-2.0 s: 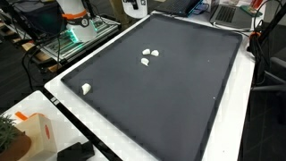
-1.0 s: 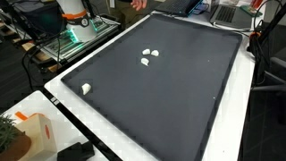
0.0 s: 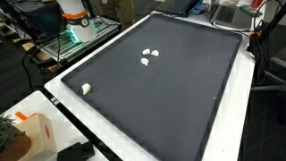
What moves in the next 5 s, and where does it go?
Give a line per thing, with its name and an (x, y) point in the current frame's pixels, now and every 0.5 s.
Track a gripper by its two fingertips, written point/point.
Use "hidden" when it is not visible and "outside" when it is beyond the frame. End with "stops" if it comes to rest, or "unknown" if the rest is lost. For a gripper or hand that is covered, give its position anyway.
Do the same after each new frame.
gripper: outside (131, 5)/(144, 1) (120, 3)/outside (121, 3)/outside (135, 6)/(144, 1) (148, 12)/(157, 7) (154, 15)/(162, 10) (159, 22)/(163, 18) (160, 30)/(162, 24) (162, 33)/(164, 26) (162, 37)/(164, 32)

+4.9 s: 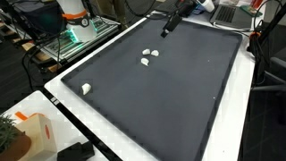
gripper: (162, 37)/(164, 31) (162, 41)/(164, 36) (162, 43)/(165, 38) (161, 42)/(164, 38) (164, 45)/(168, 39) (154, 51)/(165, 44) (153, 52)/(165, 45) (153, 62)/(169, 56) (140, 71)/(160, 66) stops

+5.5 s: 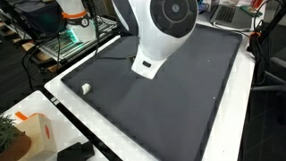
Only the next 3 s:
gripper: (138, 64)/(157, 58) (134, 56)/(152, 49) (126, 58)/(143, 50) (110, 62)/(126, 53) (112, 66)/(122, 53) (111, 62)/(120, 48) (111, 43)/(121, 28)

